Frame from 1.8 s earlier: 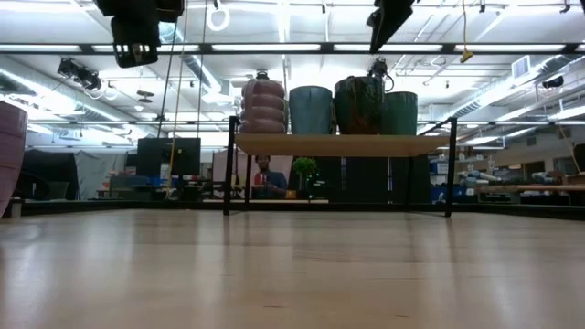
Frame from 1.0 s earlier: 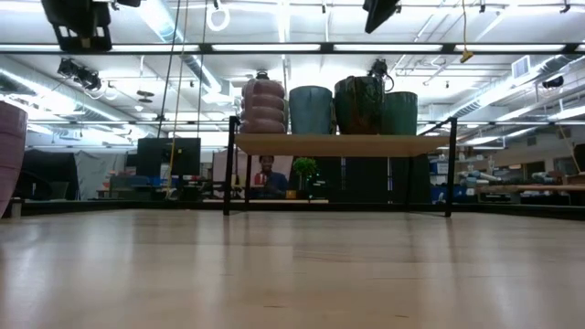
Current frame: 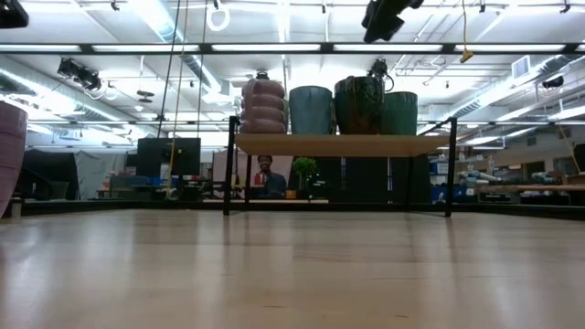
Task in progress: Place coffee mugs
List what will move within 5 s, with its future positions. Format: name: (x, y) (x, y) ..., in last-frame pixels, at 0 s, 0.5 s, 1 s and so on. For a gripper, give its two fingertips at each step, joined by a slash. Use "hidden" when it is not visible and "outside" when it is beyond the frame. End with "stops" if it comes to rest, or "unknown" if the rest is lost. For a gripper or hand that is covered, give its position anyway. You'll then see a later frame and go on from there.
purple and white mug: (7, 158) (7, 158) (7, 158) (7, 158) (7, 158) (7, 158) (7, 158) (7, 158) (6, 158) (41, 158) (152, 150)
robot's left gripper: outside outside outside outside outside outside outside outside outside outside (119, 117)/(118, 116)
robot's right gripper: (376, 21)/(366, 40) (397, 26)/(384, 47) (399, 24)/(385, 46) (401, 22)/(387, 44) (399, 24)/(385, 46) (394, 27)/(381, 47) (392, 28)/(380, 48) (393, 28)/(380, 48) (392, 27)/(380, 48) (392, 27)/(380, 48) (425, 25)/(413, 48)

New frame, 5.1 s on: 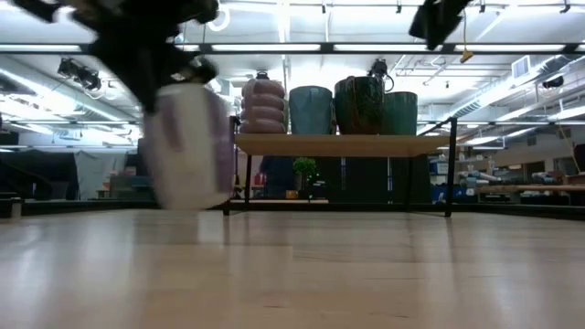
purple and white mug: (189, 146) (298, 148) (321, 167) (329, 174) stops
robot's left gripper: (152, 113)/(151, 113) (275, 119)/(274, 118) (302, 140)/(301, 140) (323, 137)/(316, 134) (318, 88)/(315, 78) (275, 3)/outside outside outside outside outside outside
robot's right gripper: (442, 25)/(429, 49) (468, 22)/(454, 43) (490, 24)/(473, 50) (493, 23)/(473, 48) (506, 15)/(482, 42) outside/(444, 21) outside/(360, 25) (319, 10)/(320, 38) (314, 22)/(318, 48) (313, 16)/(319, 45) (296, 16)/(306, 40)

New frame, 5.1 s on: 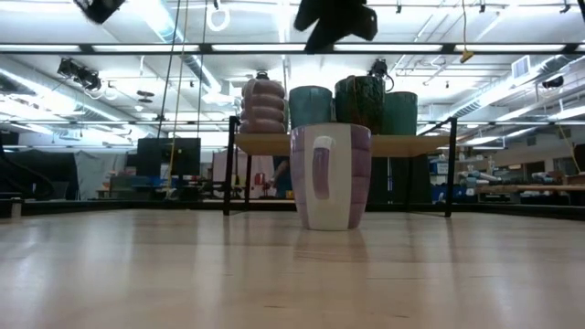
purple and white mug: (331, 175) (331, 175) (331, 175) (357, 164) (382, 152) (419, 122) (438, 91) (426, 92) (420, 100) (418, 109) (418, 111)
robot's right gripper: (299, 30)/(309, 52) (292, 100)/(305, 115) (302, 138)/(313, 145) (335, 162)/(336, 163) (386, 147)/(382, 148) (423, 102)/(420, 104) (451, 66)/(450, 68) (421, 78)/(421, 79) (418, 90)/(417, 91) (418, 98)/(417, 99) (415, 96)/(415, 101)

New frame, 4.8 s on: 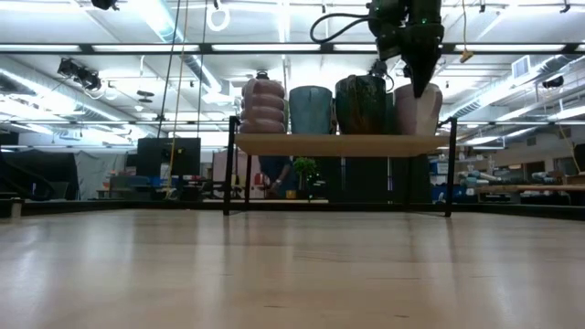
robot's left gripper: outside outside outside (152, 27)/(151, 18) (147, 52)/(147, 43) (154, 68)/(154, 64) (153, 78)/(153, 78) (145, 102)/(145, 102) stops
robot's right gripper: (417, 97)/(417, 100) (417, 92)/(417, 98) (411, 70)/(414, 77) (392, 9)/(396, 21) (392, 13)/(396, 29) (410, 37)/(411, 57) (428, 73)/(429, 90) (428, 70)/(429, 87) (426, 93)/(429, 95) stops

